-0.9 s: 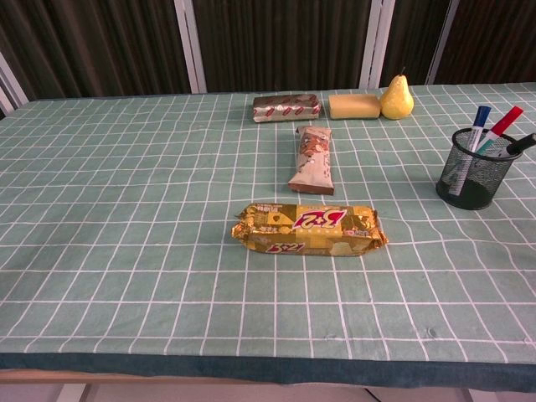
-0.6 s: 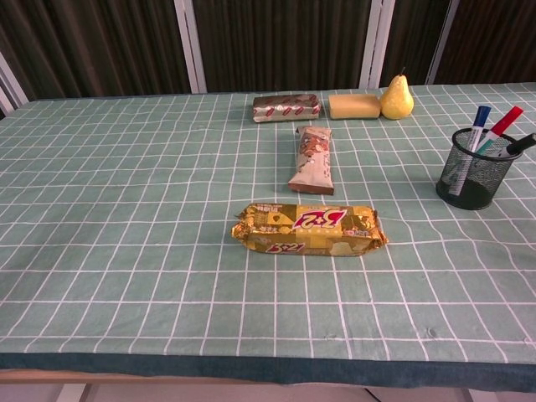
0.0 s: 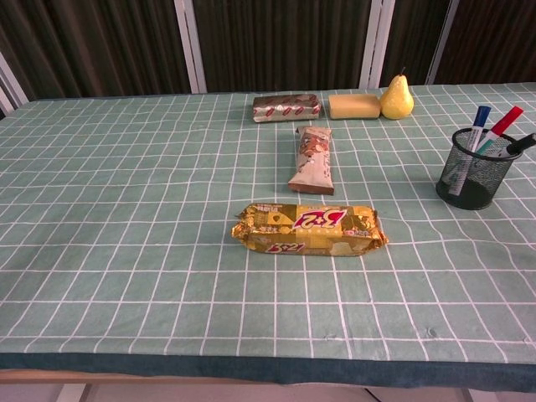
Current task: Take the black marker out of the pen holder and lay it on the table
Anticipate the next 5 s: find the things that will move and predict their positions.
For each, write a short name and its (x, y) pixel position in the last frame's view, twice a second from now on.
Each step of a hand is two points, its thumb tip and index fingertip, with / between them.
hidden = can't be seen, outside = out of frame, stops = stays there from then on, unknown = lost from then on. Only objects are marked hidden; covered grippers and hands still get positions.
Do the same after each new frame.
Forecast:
black-capped white marker: (495, 158) (495, 158) (495, 158) (495, 158) (495, 158) (495, 158) (496, 158) (503, 153) (519, 123) (505, 37) (435, 16)
black and silver robot hand: outside outside (534, 130)/(531, 99) (534, 146)/(532, 121) (530, 145)/(526, 127) (527, 145)/(524, 130) (528, 141)/(525, 132) (534, 135)/(531, 128) outside outside outside

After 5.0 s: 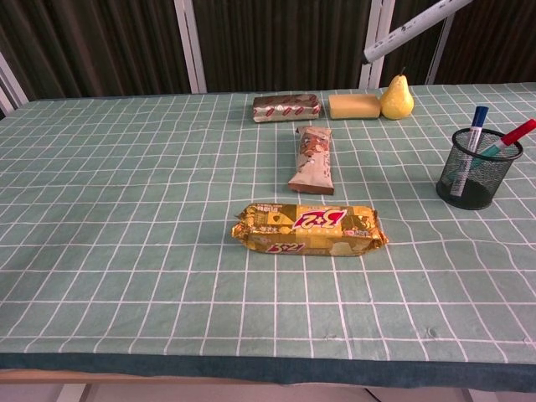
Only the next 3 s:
black-capped white marker: (435, 16) (351, 106) (336, 145) (335, 166) (342, 189) (352, 203) (352, 203)
black and silver robot hand: outside (401, 74)/(394, 66) (376, 116)/(370, 108) (371, 141)/(365, 133) (382, 165)/(370, 135) (430, 140)/(426, 92) (472, 80)/(493, 60)

